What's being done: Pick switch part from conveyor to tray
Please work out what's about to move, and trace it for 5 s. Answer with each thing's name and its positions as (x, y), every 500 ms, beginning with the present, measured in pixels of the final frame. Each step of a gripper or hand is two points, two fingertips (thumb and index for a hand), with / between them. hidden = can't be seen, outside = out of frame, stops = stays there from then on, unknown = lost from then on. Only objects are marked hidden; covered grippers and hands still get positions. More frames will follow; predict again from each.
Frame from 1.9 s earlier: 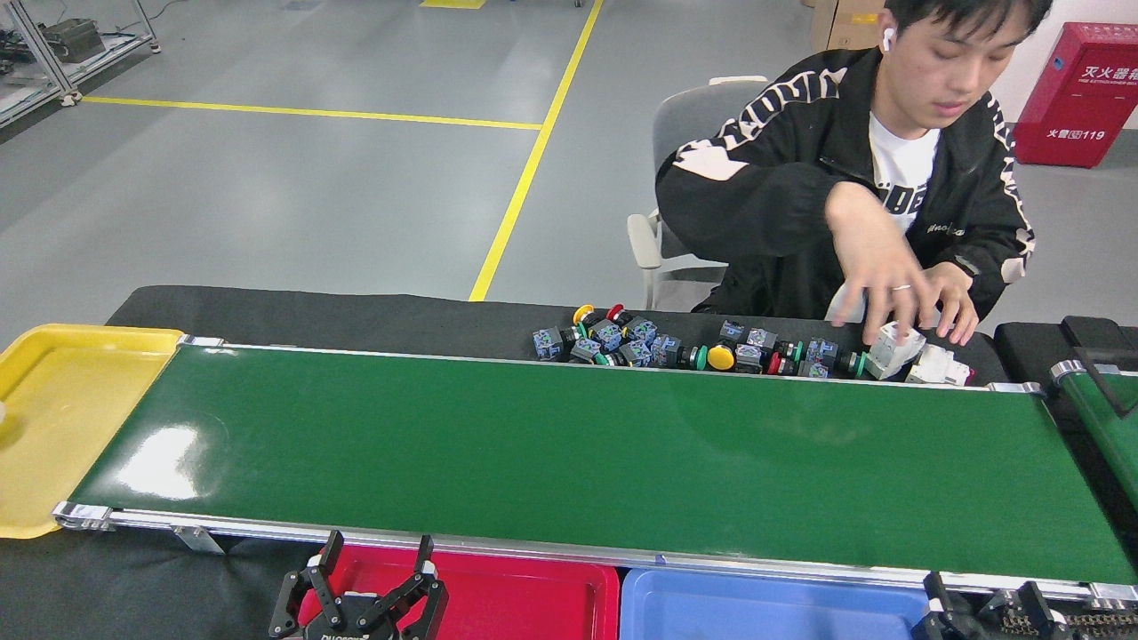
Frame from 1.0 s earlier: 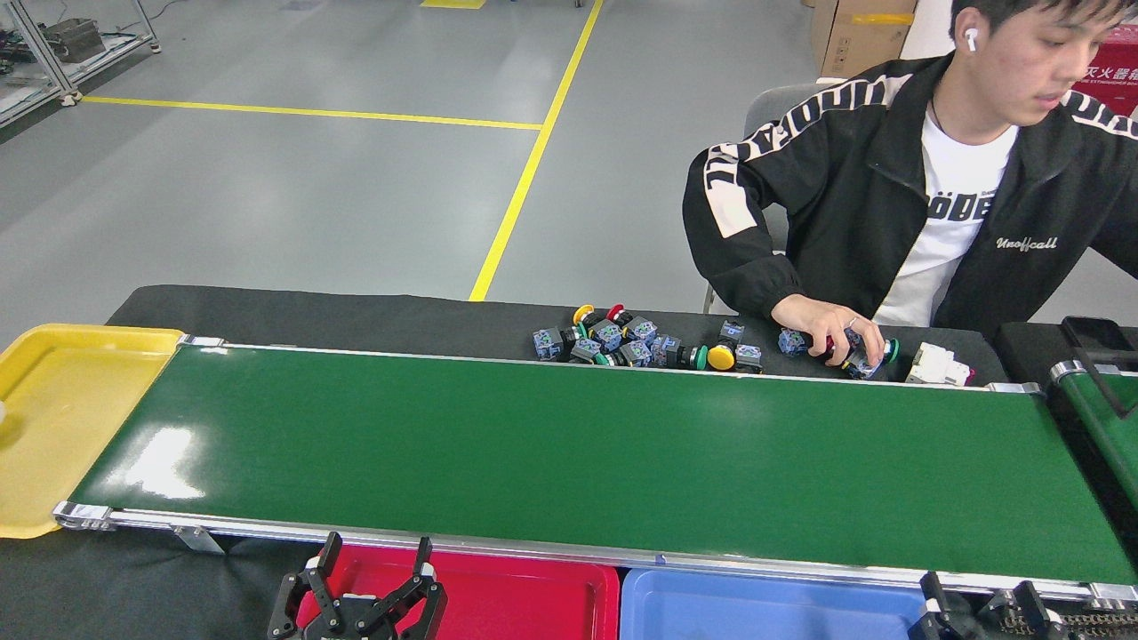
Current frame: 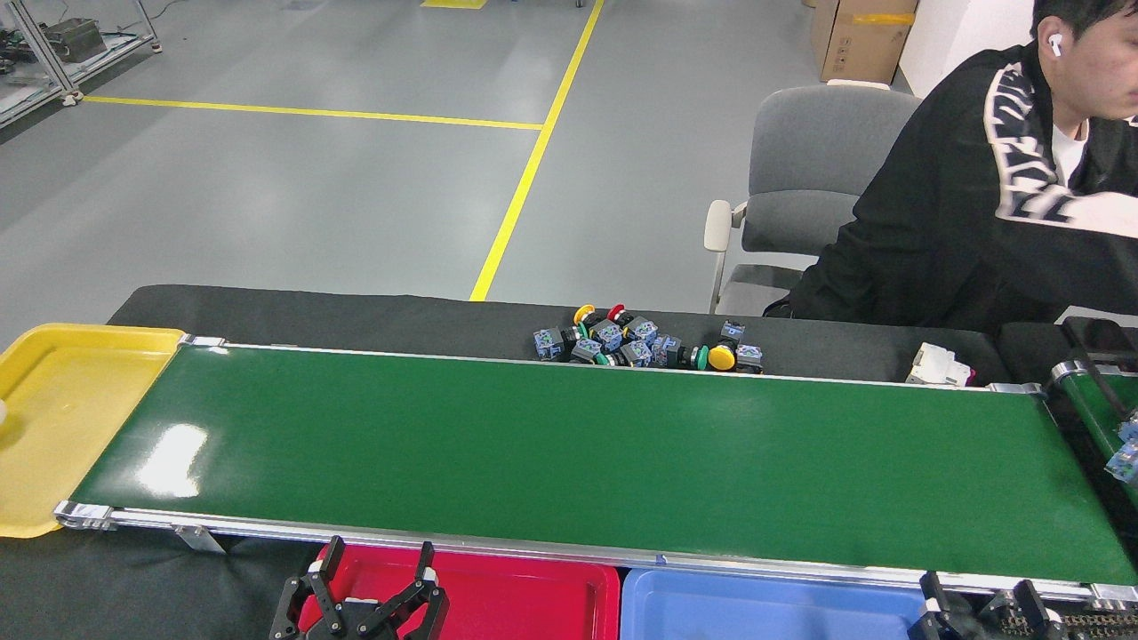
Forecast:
red push-button switch: (1129, 466) (1046, 549) (1002, 543) (962, 537) (897, 532) (673, 544) (540, 633) (523, 636) stops
red push-button switch: (1133, 432) (1122, 442) (1066, 470) (1017, 486) (972, 483) (924, 478) (888, 478) (833, 468) (792, 466) (749, 462) (723, 452)
red push-button switch: hidden hidden hidden (1117, 520) (1094, 535) (1053, 544) (1015, 544) (954, 529) (907, 530) (863, 528) (837, 525)
red push-button switch: hidden hidden hidden hidden hidden hidden hidden (1131, 418) (1113, 430) (1048, 479) (1001, 478)
white circuit breaker: hidden hidden hidden hidden (1132, 438) (1120, 443) (1096, 466) (981, 466) (936, 464) (894, 462) (851, 459)
green push-button switch: hidden hidden hidden hidden hidden hidden hidden hidden (1133, 462) (1118, 442) (1055, 484)
green push-button switch: hidden hidden hidden hidden hidden hidden hidden hidden hidden (1133, 416) (1122, 437)
green push-button switch: (679, 354) (679, 354) (666, 349) (666, 347) (672, 348) (681, 345) (786, 311) (1104, 285) hidden hidden hidden
yellow push-button switch: (725, 347) (726, 347) (730, 341) (761, 350) (795, 365) (821, 347) (923, 274) (1096, 284) hidden hidden hidden
red push-button switch: (749, 361) (749, 361) (773, 362) (812, 367) (860, 368) (875, 356) (982, 297) hidden hidden hidden hidden
green push-button switch: (558, 341) (559, 341) (582, 338) (606, 336) (624, 329) (633, 327) (736, 311) hidden hidden hidden hidden
yellow push-button switch: (597, 327) (598, 327) (625, 330) (654, 331) (678, 327) (690, 327) hidden hidden hidden hidden hidden
green push-button switch: (626, 354) (626, 354) (637, 350) (656, 345) (673, 335) (679, 332) (765, 302) hidden hidden hidden hidden
red push-button switch: (631, 324) (632, 324) (650, 328) (674, 331) (695, 327) (700, 325) hidden hidden hidden hidden hidden
hand on the left: outside (784, 245)/(752, 273) (725, 305)/(696, 326) (700, 342)/(677, 361) (712, 337)/(695, 356) (718, 332)/(704, 350) (821, 306)/(788, 314) (1078, 289)/(1121, 269) outside outside (1012, 290)/(1053, 295)
hand on the right: outside (939, 245)/(934, 268) (807, 292)/(815, 320) (749, 327)/(750, 356) (791, 332)/(777, 357) (802, 327)/(822, 354) (918, 261)/(928, 281) outside outside outside outside
robot's right gripper: (1022, 588)/(934, 579) (1019, 583)/(931, 575) (1079, 592)/(990, 590) (1003, 541)/(935, 535) (925, 518)/(915, 518) (666, 532)/(643, 548) (641, 522)/(579, 562) (941, 506)/(859, 496) (932, 517)/(856, 508) (775, 474)/(706, 470) (731, 444)/(719, 444)

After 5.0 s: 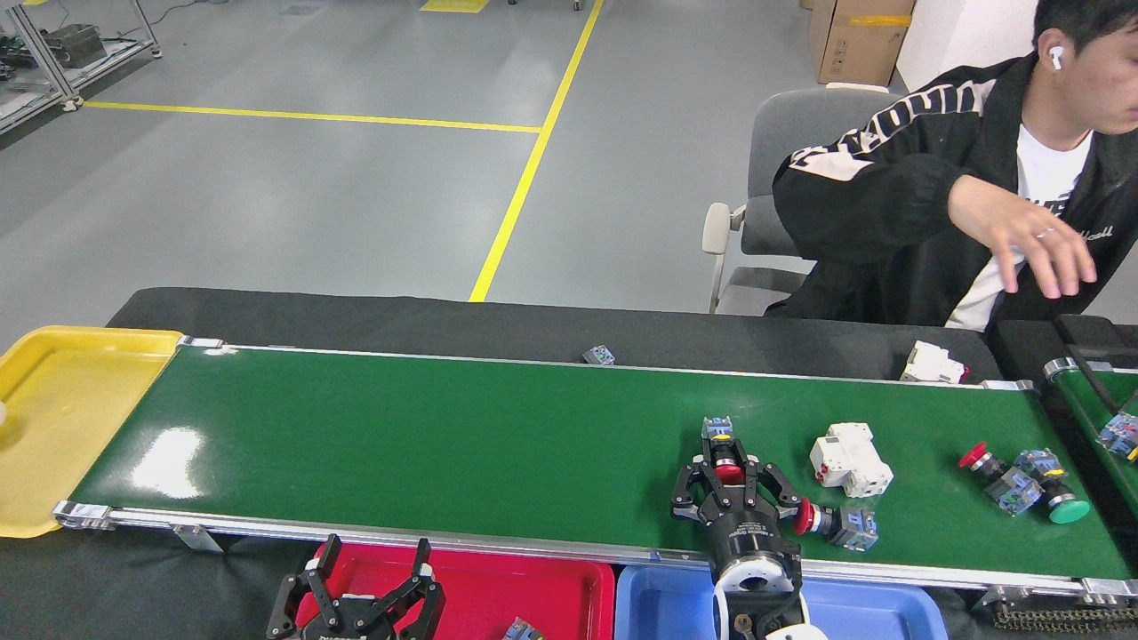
red push-button switch: (523, 636) (523, 636) (523, 636) (523, 636) (523, 636) (523, 636) hidden hidden hidden (484, 638) (484, 638)
red push-button switch: (722, 452) (585, 564) (527, 630) (529, 631) (533, 629) (529, 630) stops
red push-button switch: (836, 524) (785, 519) (741, 517) (694, 513) (653, 511) (606, 506) (565, 500) (516, 496) (420, 541) (398, 589) (395, 597)
red push-button switch: (999, 478) (952, 475) (911, 472) (865, 468) (822, 465) (762, 455) (726, 459) (669, 523) (558, 620) hidden hidden
white circuit breaker: (850, 459) (804, 457) (763, 454) (719, 451) (681, 449) (637, 445) (594, 442) (539, 437) (504, 434) (471, 432) (431, 432)
white circuit breaker with red lever: (932, 364) (928, 364) (927, 364) (927, 356) (948, 331) hidden hidden hidden hidden hidden hidden
green push-button switch: (1053, 485) (1002, 480) (960, 479) (913, 475) (868, 466) (792, 426) (751, 421) (697, 418) (664, 418) (631, 418) (591, 416)
green push-button switch: (1122, 437) (1060, 478) (1017, 479) (972, 474) (933, 475) (884, 468) (837, 463) (780, 457) (745, 457) (709, 457) (668, 457)
green push-button switch: hidden hidden (1128, 420) (1088, 427) (975, 447) (928, 440) (884, 435) (827, 427) (792, 429) (760, 430) (720, 429)
yellow push-button switch: hidden hidden hidden (1105, 464) (1056, 482) (1002, 477) (956, 469) (897, 461) (861, 462) (828, 462) (786, 462)
red push-button switch: hidden hidden hidden (1132, 406) (1120, 430) (1077, 442) (1007, 471) (948, 463) (912, 464) (878, 466) (835, 464)
green push-button switch: hidden hidden hidden hidden hidden hidden hidden (1097, 448) (1030, 457) (998, 460) (956, 460)
yellow push-button switch: hidden hidden hidden hidden hidden hidden (1121, 403) (1083, 402) (1064, 408) (1031, 423) (990, 425)
green push-button switch: hidden hidden hidden hidden hidden hidden hidden (1132, 396) (1119, 404) (1111, 421) (1069, 446)
red push-button switch: (597, 357) (598, 357) (674, 339) (942, 283) hidden hidden hidden hidden hidden hidden hidden
hand on the left: (1012, 290)/(1053, 295) (700, 274)/(653, 286) (702, 344)/(682, 349) (948, 268)/(935, 299) outside outside (990, 278)/(1018, 288) (835, 291)/(831, 309) (790, 290)/(790, 304) (838, 301)/(839, 315) (924, 302)/(936, 311)
hand on the right: outside outside outside (903, 327)/(912, 344) (925, 320)/(935, 341) outside outside (1096, 275)/(1127, 264) (999, 305)/(1089, 325) (1029, 309)/(1104, 321) (964, 304)/(987, 317)
robot's left gripper: (342, 540)/(424, 545) (342, 542)/(424, 548) (342, 544)/(424, 549) (339, 546)/(421, 551) (391, 500)/(468, 525) (503, 466)/(559, 517) (530, 479)/(580, 529) (537, 481)/(541, 484) (395, 557)/(432, 588) (302, 549)/(379, 574) (210, 594)/(297, 589)
robot's right gripper: (730, 444)/(718, 444) (623, 553)/(551, 589) (701, 491)/(629, 510) (965, 528)/(880, 518) (907, 504)/(830, 496) (790, 449)/(723, 449) (732, 437)/(706, 439) (672, 536)/(643, 560) (565, 592)/outside (768, 461)/(702, 476) (890, 539)/(819, 536)

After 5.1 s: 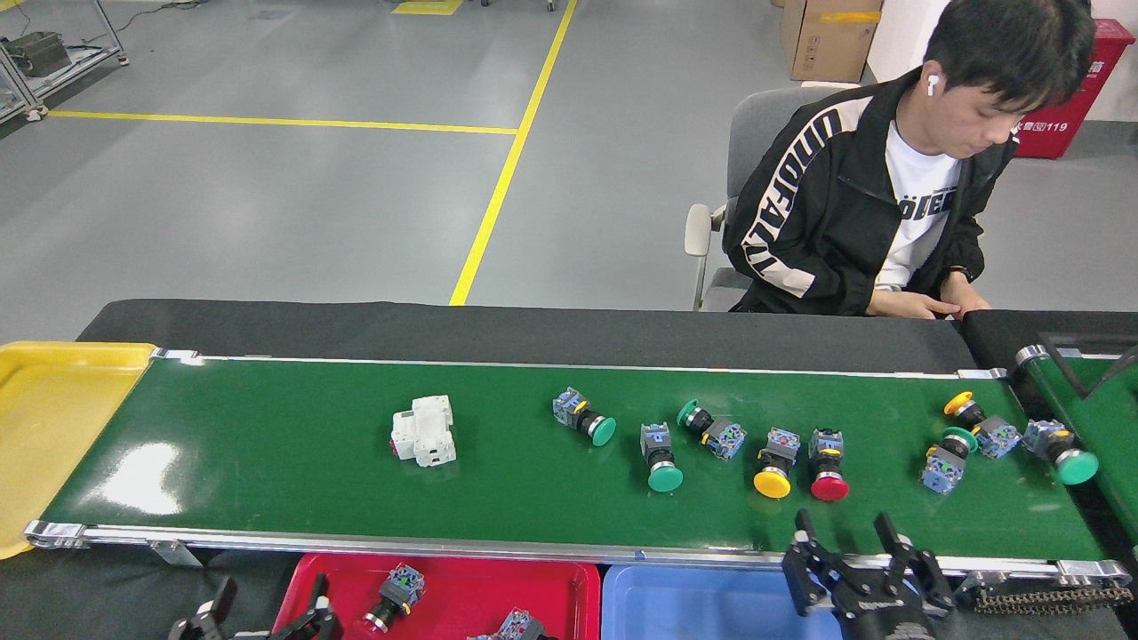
white circuit breaker: (423, 432) (392, 427) (359, 424) (326, 452) (336, 519) (507, 572) (654, 618) (680, 617) stops
white circuit breaker with red lever: hidden hidden hidden hidden hidden hidden hidden hidden (1126, 446) (1080, 449) (979, 426)
green push-button switch: (583, 416) (552, 414) (517, 412) (472, 412) (439, 411) (395, 413) (355, 414) (340, 405) (305, 402) (265, 402) (225, 400)
green push-button switch: (660, 457) (625, 453) (588, 452) (539, 451) (503, 450) (457, 452) (415, 452) (395, 444) (359, 440) (316, 430) (288, 424)
green push-button switch: (711, 428) (678, 427) (641, 425) (595, 425) (562, 425) (518, 426) (476, 426) (459, 419) (423, 416) (383, 414) (345, 411)
yellow push-button switch: (777, 462) (742, 460) (712, 461) (642, 533) hidden hidden hidden hidden hidden hidden hidden
red push-button switch: (827, 464) (801, 441) (767, 428) (721, 425) (687, 425) (642, 425) (600, 423) (582, 421) (544, 418) (502, 416) (460, 416)
green push-button switch: (948, 460) (913, 460) (874, 458) (824, 453) (791, 455) (743, 451) (699, 451) (678, 453) (639, 450) (595, 447) (551, 444)
yellow push-button switch: (982, 425) (950, 425) (911, 421) (863, 418) (832, 420) (788, 417) (745, 414) (728, 417) (690, 416) (646, 413) (602, 411)
green push-button switch: (1060, 452) (1011, 459) (971, 457) (920, 452) (887, 455) (841, 451) (796, 449) (778, 454) (750, 446) (580, 519) (435, 605)
red push-button switch: hidden (1132, 405) (1117, 409) (1080, 409) (985, 411) (940, 407) (897, 404) (884, 413) (845, 410) (801, 406) (759, 404)
red push-button switch: hidden hidden hidden (1134, 380) (1127, 390) (1114, 399) (1095, 419) (1091, 461) (1031, 478) (969, 475) (919, 473)
hand on the left: (942, 302)/(957, 309) (943, 309)/(959, 318) (954, 307)/(968, 314) (944, 304)/(956, 311) (956, 304)/(970, 311) (944, 299)/(958, 307) (939, 300)/(953, 309) (969, 312)/(983, 320) (962, 308)/(976, 319) stops
hand on the right: (948, 302)/(960, 316) (969, 309)/(975, 320) (974, 302)/(981, 313) (961, 299)/(968, 309) (970, 300)/(978, 311) (958, 295)/(967, 306) (953, 295)/(962, 306) (983, 306)/(989, 318) (982, 306)/(988, 319) (974, 304)/(981, 315) (970, 304)/(977, 314)
robot's left gripper: (239, 581)/(323, 578) (346, 454)/(419, 459) (330, 417)/(382, 419) (331, 448)/(343, 449) (339, 505)/(353, 508) (546, 560)/(564, 575) (566, 555)/(632, 614) (259, 553)/(342, 558) (292, 469)/(366, 471) (277, 423)/(348, 423) (297, 418)/(304, 418)
robot's right gripper: (876, 519)/(804, 516) (778, 456)/(715, 454) (714, 444)/(702, 445) (606, 532)/(573, 561) (568, 542)/(508, 595) (846, 508)/(772, 505) (864, 535)/(787, 531) (831, 471)/(756, 462) (752, 444)/(744, 444) (602, 504)/(546, 537) (586, 507)/(517, 544)

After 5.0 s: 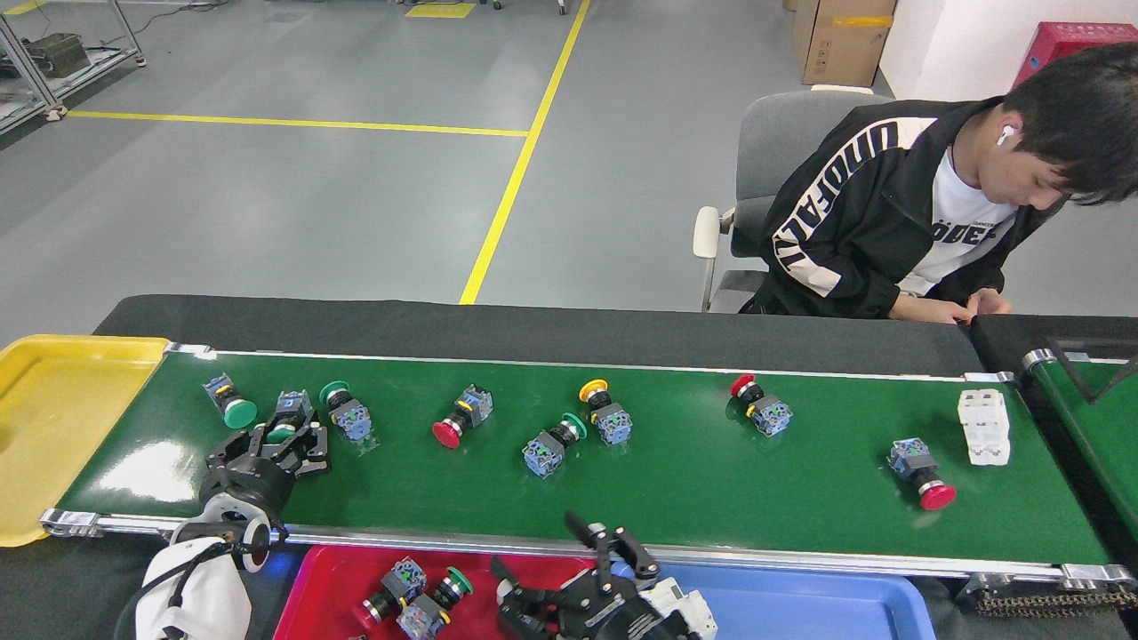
white circuit breaker with red lever: (983, 427) (894, 420) (861, 423) (835, 425) (793, 420) (750, 417) (711, 416) (678, 416) (641, 415) (602, 414) (555, 412)
green push-button switch: (228, 400) (177, 408) (152, 405) (122, 400) (82, 405) (77, 424) (73, 447) (74, 451) (63, 456) (55, 459) (41, 469)
green push-button switch: (288, 420) (290, 507) (378, 634) stops
green push-button switch: (347, 411) (313, 414) (285, 411) (263, 404) (228, 402) (189, 404) (153, 403) (121, 402) (99, 411) (91, 417) (77, 425)
red push-button switch: (462, 416) (415, 419) (385, 418) (360, 411) (323, 409) (294, 408) (303, 447) (362, 573) (451, 626) (477, 633) (468, 635)
green push-button switch: (553, 444) (504, 446) (472, 446) (445, 441) (407, 438) (377, 432) (356, 427) (335, 434) (301, 436) (261, 436) (211, 440)
yellow push-button switch: (605, 411) (557, 411) (527, 411) (500, 407) (462, 405) (428, 403) (401, 397) (373, 395) (338, 395) (300, 395) (253, 399)
red push-button switch: (761, 404) (714, 402) (683, 402) (656, 401) (617, 399) (578, 396) (541, 395) (509, 395) (473, 395) (435, 393) (388, 395)
red push-button switch: (921, 473) (870, 468) (838, 469) (803, 463) (692, 486) (511, 585) (510, 598) stops
hand on the left: (957, 306)/(971, 316) (941, 302)/(956, 313) (949, 304)/(962, 315) (959, 309)/(973, 320) (955, 306)/(967, 316) (957, 304)/(971, 314) (982, 300)/(1003, 307) (1040, 299)/(1076, 301) (1055, 324)/(1096, 316) (871, 293)/(878, 306) (733, 301)/(735, 314)
hand on the right: (971, 304)/(978, 315) (954, 297)/(964, 308) (960, 300)/(969, 311) (974, 306)/(983, 316) (972, 305)/(981, 315) (966, 300)/(977, 311) (965, 301)/(982, 309) (967, 317)/(987, 312) (959, 319)/(975, 321) (930, 315)/(939, 323) (880, 309)/(885, 316)
robot's left gripper: (296, 418)/(304, 418) (299, 508)/(308, 510) (346, 593)/(410, 638) (232, 569)/(316, 569) (242, 442)/(316, 441) (289, 399)/(332, 400) (293, 398)/(298, 398) (346, 571)/(357, 576) (382, 604)/outside (225, 571)/(309, 571) (160, 448)/(239, 439)
robot's right gripper: (575, 514)/(507, 554) (841, 505)/(763, 502) (892, 515)/(812, 510) (803, 465)/(790, 464) (728, 471)/(716, 474) (548, 554)/(481, 602) (732, 414)/(658, 424) (961, 492)/(888, 492) (1000, 513)/(924, 509) (1013, 518)/(928, 523) (998, 508)/(914, 510)

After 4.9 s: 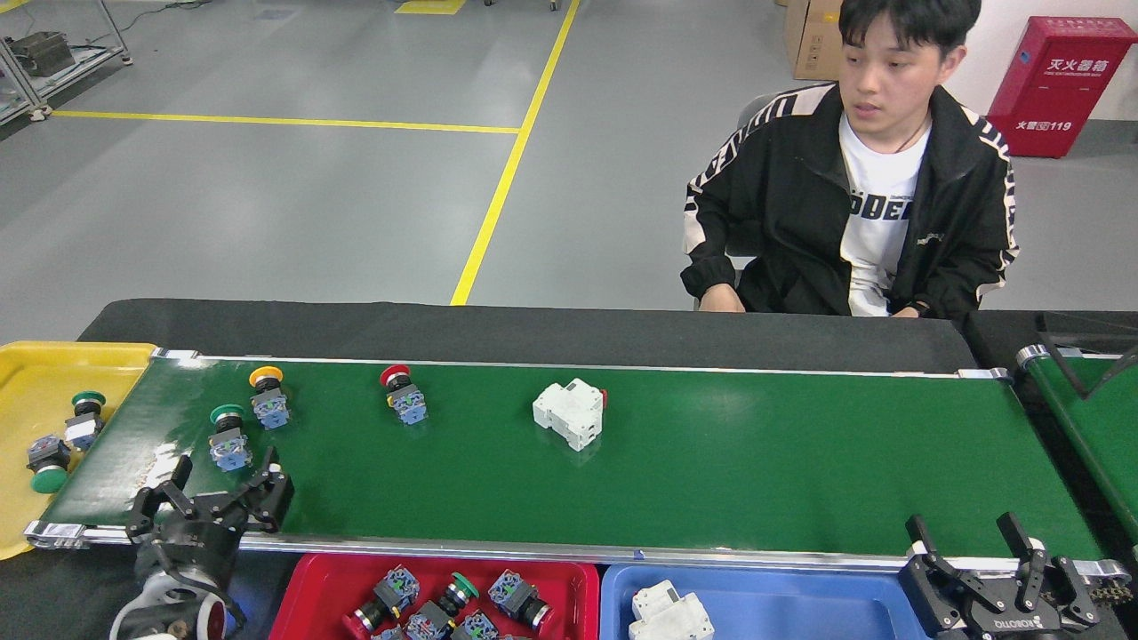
white circuit breaker with red lever: (571, 412) (516, 412) (481, 412) (444, 414) (410, 412) (379, 412) (339, 414) (296, 412) (284, 402) (321, 450) (534, 566)
green push-button switch: (48, 464) (25, 480) (23, 480) (23, 480) (29, 475) (30, 475) (20, 480) stops
green push-button switch: (84, 421) (60, 434) (59, 434) (59, 434) (64, 432) (66, 432) (44, 437) (41, 441) (39, 443) stops
green push-button switch: (228, 437) (173, 447) (181, 465) (411, 608) (427, 620) stops
yellow push-button switch: (268, 396) (214, 405) (189, 404) (153, 404) (123, 402) (91, 405) stops
red push-button switch: (404, 393) (349, 400) (316, 400) (279, 400) (248, 398) (217, 396) (177, 400) (136, 401) (97, 407) (67, 423) (48, 446)
hand on the left: (736, 302)/(740, 315) (726, 299)/(726, 311) (729, 300)/(729, 311) (733, 300)/(733, 311) (736, 300)/(736, 313) (738, 300)/(738, 313) (733, 300)/(733, 311) (727, 300)/(727, 311) (724, 300)/(724, 311) (714, 300)/(713, 312) outside
hand on the right: (894, 315)/(903, 318) (846, 295)/(843, 309) (846, 295)/(841, 309) (848, 295)/(843, 309) (854, 297)/(848, 311) (857, 297)/(852, 311) (848, 295)/(843, 309) (843, 295)/(838, 309) (840, 295)/(835, 309) outside outside
robot's left gripper: (191, 460)/(270, 454) (172, 442)/(182, 441) (193, 469)/(201, 469) (362, 603)/outside (234, 597)/(314, 608) (213, 542)/(297, 544) (260, 448)/(335, 446) (272, 422)/(343, 420) (282, 408)/(287, 408) (297, 445)/(303, 445) (534, 591)/(546, 605)
robot's right gripper: (1002, 518)/(918, 520) (978, 504)/(896, 505) (959, 518)/(879, 519) (980, 523)/(893, 514) (991, 527)/(904, 516) (989, 531)/(902, 519) (999, 535)/(911, 521) (1004, 537)/(916, 523) (1002, 538)/(914, 524) (1002, 538)/(914, 524) (1028, 538)/(937, 522)

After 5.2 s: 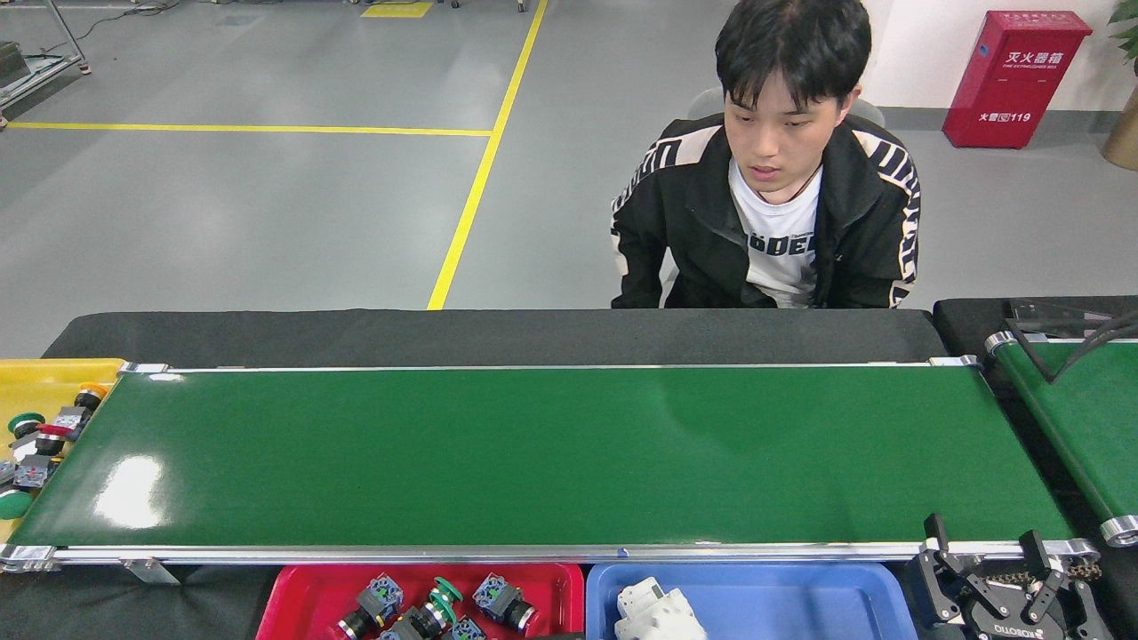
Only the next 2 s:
green push-button switch: (11, 487) (9, 489) (15, 484) (4, 490) (21, 420)
green push-button switch: (27, 441) (25, 442) (37, 434) (36, 441) (36, 405)
red push-button switch: (41, 457) (39, 459) (48, 454) (43, 469) (50, 391)
hand on the left: outside (340, 273)/(312, 273) (64, 429)/(0, 425) (66, 465)/(4, 451) (73, 405)/(4, 405)
robot's left gripper: outside (579, 601)/outside (250, 548)/(327, 572) (271, 588)/(353, 596) (287, 571)/(370, 572)
robot's right gripper: (1030, 538)/(939, 522) (1030, 538)/(939, 522) (991, 527)/(905, 516) (967, 531)/(883, 523) (966, 531)/(881, 523)

